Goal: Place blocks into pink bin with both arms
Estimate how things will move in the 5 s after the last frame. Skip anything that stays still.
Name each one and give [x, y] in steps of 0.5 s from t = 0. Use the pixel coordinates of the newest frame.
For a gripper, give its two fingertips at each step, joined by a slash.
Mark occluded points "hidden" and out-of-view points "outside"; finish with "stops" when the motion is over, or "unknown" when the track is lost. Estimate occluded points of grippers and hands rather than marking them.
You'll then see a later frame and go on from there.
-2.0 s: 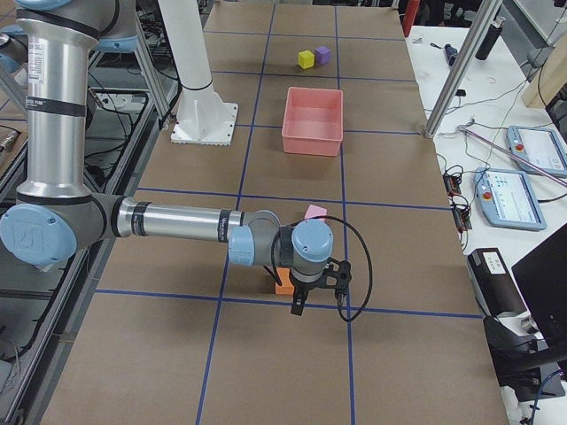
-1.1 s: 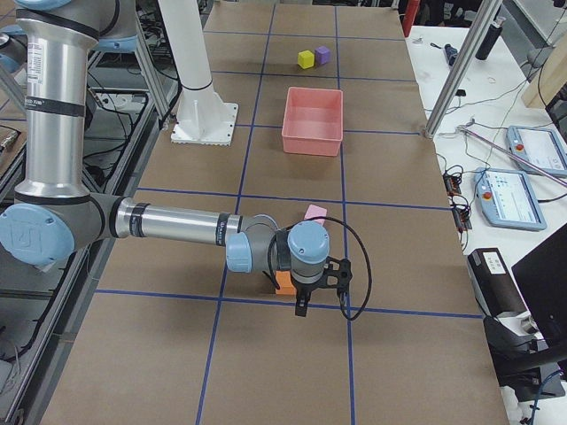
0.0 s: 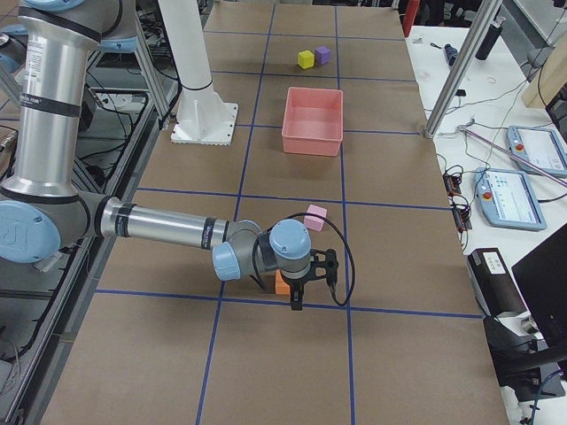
orange block: [285, 282] [285, 282] [285, 282] [285, 282] [285, 282] [285, 282] [291, 270] [298, 255] [308, 208] [321, 141] [318, 123]
robot's left gripper: outside outside outside outside outside outside outside outside outside [313, 7]/[313, 12] [317, 13]/[317, 18]
robot's right gripper: [299, 271]/[299, 301] [290, 265]/[292, 293] [288, 266]/[291, 293] [287, 269]/[288, 296] [289, 264]/[289, 290] [288, 266]/[288, 292] [286, 268]/[286, 294] [293, 257]/[292, 275] [325, 198]/[323, 214] [333, 130]/[329, 143] [319, 105]/[315, 116]

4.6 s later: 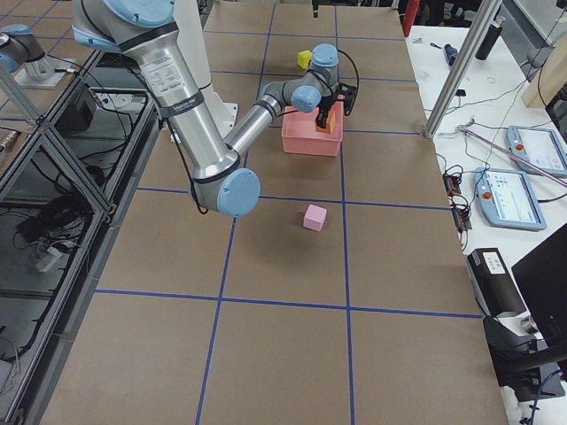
orange block: [325, 122] [315, 123] [307, 123] [307, 127] [307, 131] [307, 131] [307, 131] hidden hidden hidden [307, 131]
yellow block: [306, 59] hidden hidden hidden [306, 59] [306, 59] [306, 59] [310, 64] [315, 70] [311, 86] [307, 102]
robot's left gripper: [314, 10]/[314, 15] [318, 16]/[318, 21] [315, 32]/[319, 38] [307, 45]/[314, 52] [304, 48]/[311, 56] [302, 49]/[309, 57] [302, 52]/[307, 58] [307, 55]/[311, 59] [311, 65]/[317, 68] [302, 84]/[307, 88] [303, 96]/[308, 101]
robot's right gripper: [328, 117]/[324, 129] [316, 107]/[312, 118] [308, 116]/[304, 127] [309, 113]/[303, 129] [314, 115]/[307, 131] [323, 112]/[316, 129] [334, 115]/[326, 132] [340, 131]/[332, 149] [338, 163]/[332, 182] [334, 186]/[331, 206] [331, 198]/[327, 217]

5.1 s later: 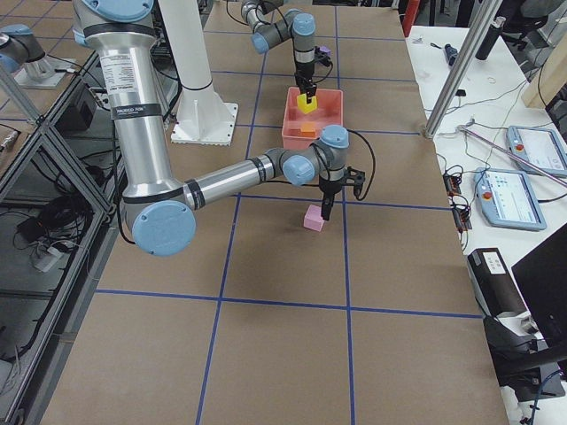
pink block: [315, 218] [315, 218] [315, 218] [314, 217] [314, 215] [324, 172] [328, 143] [325, 129] [322, 115] [321, 116] [320, 121]
robot's left gripper: [303, 96]/[308, 101] [301, 99]/[307, 105] [299, 95]/[309, 105] [299, 95]/[309, 104] [300, 93]/[309, 102] [298, 71]/[305, 79] [308, 47]/[311, 56] [316, 31]/[316, 42] [322, 28]/[321, 39] [326, 24]/[325, 36] [324, 27]/[328, 37]
robot's right gripper: [331, 199]/[326, 218] [325, 203]/[319, 222] [323, 204]/[316, 223] [321, 209]/[314, 227] [317, 210]/[313, 222] [326, 176]/[322, 188] [329, 121]/[323, 131] [319, 103]/[313, 112] [324, 107]/[318, 116] [329, 112]/[323, 121] [332, 108]/[323, 123]

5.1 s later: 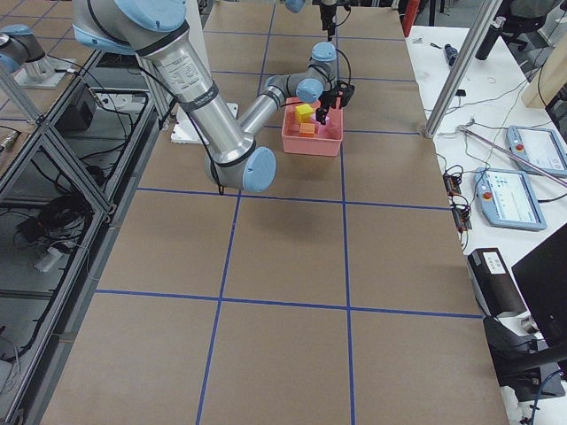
purple block: hidden [322, 55] [322, 55] [322, 55] [322, 55] [322, 55] [322, 55] [323, 60] [324, 67] [325, 73] [313, 88]
robot's left gripper: [324, 28]/[329, 38] [324, 38]/[332, 46] [320, 44]/[328, 53] [319, 45]/[327, 53] [319, 44]/[327, 53] [318, 44]/[326, 52] [315, 46]/[322, 55] [316, 51]/[321, 57] [324, 57]/[331, 62] [319, 71]/[327, 75] [294, 95]/[302, 101]
robot's right gripper: [333, 109]/[323, 124] [336, 117]/[326, 134] [336, 119]/[327, 137] [337, 121]/[327, 138] [337, 121]/[327, 138] [337, 121]/[327, 138] [337, 122]/[328, 139] [339, 123]/[329, 140] [340, 140]/[331, 158] [340, 164]/[334, 184] [339, 170]/[334, 189]

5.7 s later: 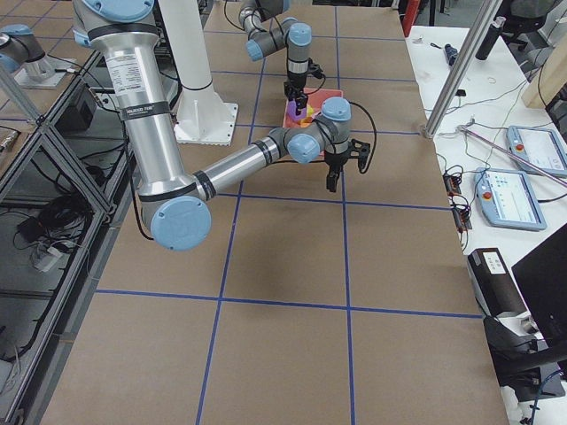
purple block: [296, 111] [296, 115] [297, 120] stops
robot's left gripper: [291, 107]/[298, 114] [290, 103]/[300, 113] [306, 76]/[315, 84] [318, 28]/[320, 37] outside/[329, 3] outside outside outside outside stops
robot's right gripper: [339, 171]/[333, 190] [339, 171]/[333, 190] [341, 180]/[337, 201] [340, 213]/[339, 238] [331, 252]/[333, 281] [325, 262]/[326, 292] [325, 263]/[326, 293] [335, 253]/[335, 283] stops

